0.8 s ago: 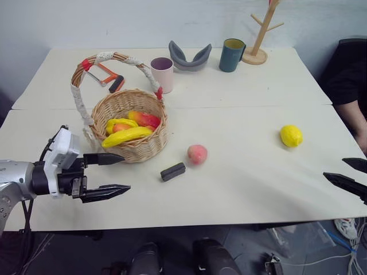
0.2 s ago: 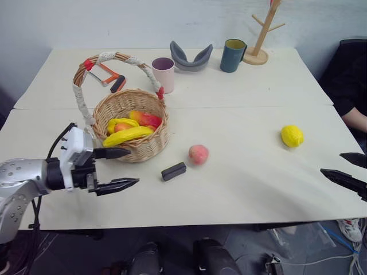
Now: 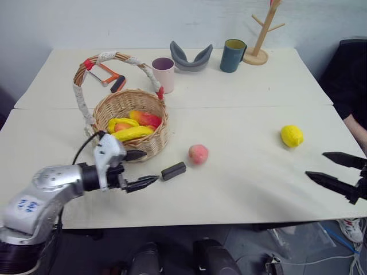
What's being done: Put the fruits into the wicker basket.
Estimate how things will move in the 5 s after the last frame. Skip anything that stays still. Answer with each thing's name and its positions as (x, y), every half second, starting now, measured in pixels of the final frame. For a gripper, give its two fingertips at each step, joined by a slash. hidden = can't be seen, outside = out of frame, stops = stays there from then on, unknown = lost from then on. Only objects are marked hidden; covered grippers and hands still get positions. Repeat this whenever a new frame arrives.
yellow and black sponge: (173, 171) (173, 171) (160, 181) (103, 171) (72, 168) (80, 173) (71, 179) (72, 178) (70, 179) (69, 179) (73, 177)
pink peach: (198, 154) (198, 154) (198, 154) (198, 154) (198, 154) (198, 154) (192, 154) (191, 153) (142, 117) (129, 114) (139, 121)
yellow lemon: (291, 136) (291, 136) (291, 136) (291, 136) (291, 136) (291, 136) (285, 132) stops
wicker fruit basket: (125, 116) (125, 116) (124, 116) (124, 116) (124, 116) (124, 116) (116, 116) (116, 116) (113, 117) (111, 117) (114, 116)
left gripper: (147, 154)/(160, 176) (170, 165)/(181, 187) (155, 179)/(163, 190) (99, 173)/(108, 176) (66, 168)/(75, 173) (113, 161)/(117, 179) (146, 160)/(146, 182) (142, 151)/(143, 172) (110, 148)/(117, 164) (126, 146)/(133, 162) (165, 141)/(168, 161)
right gripper: (322, 154)/(304, 172) (263, 163)/(253, 193) (250, 159)/(242, 189) (239, 152)/(234, 182) (234, 149)/(229, 179) (230, 144)/(221, 170) (206, 134)/(193, 151) (195, 146)/(181, 159) (145, 114)/(131, 126) (136, 103)/(121, 118) (223, 124)/(204, 136)

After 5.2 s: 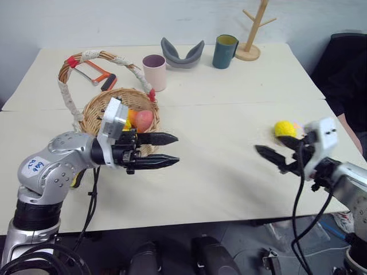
yellow and black sponge: (76, 176) (78, 175) (75, 176) (71, 178) (69, 178) (65, 179) (63, 181) (63, 181) (68, 177) (73, 174) (75, 172)
pink peach: (143, 121) (144, 120) (143, 120) (140, 121) (137, 122) (135, 121) (132, 123) (131, 118) (195, 124) (259, 130) (285, 132)
yellow lemon: (285, 131) (285, 131) (260, 131) (199, 127) (142, 119) (116, 113) (114, 116) (115, 108) (180, 112) (245, 115) (271, 116)
wicker fruit basket: (116, 115) (116, 115) (115, 116) (112, 117) (110, 117) (105, 118) (102, 119) (104, 109) (173, 111) (242, 113) (269, 113)
left gripper: (178, 139)/(180, 159) (184, 134)/(185, 155) (160, 135)/(163, 153) (122, 135)/(129, 151) (100, 140)/(109, 156) (91, 130)/(100, 146) (101, 126)/(109, 143) (102, 125)/(110, 142) (124, 122)/(129, 138) (146, 118)/(148, 135) (155, 117)/(157, 135)
right gripper: (276, 137)/(255, 146) (297, 127)/(279, 131) (263, 126)/(247, 136) (201, 120)/(186, 133) (142, 105)/(124, 119) (150, 99)/(134, 115) (136, 91)/(118, 101) (141, 92)/(135, 98) (217, 101)/(202, 108) (294, 111)/(269, 119) (331, 120)/(303, 128)

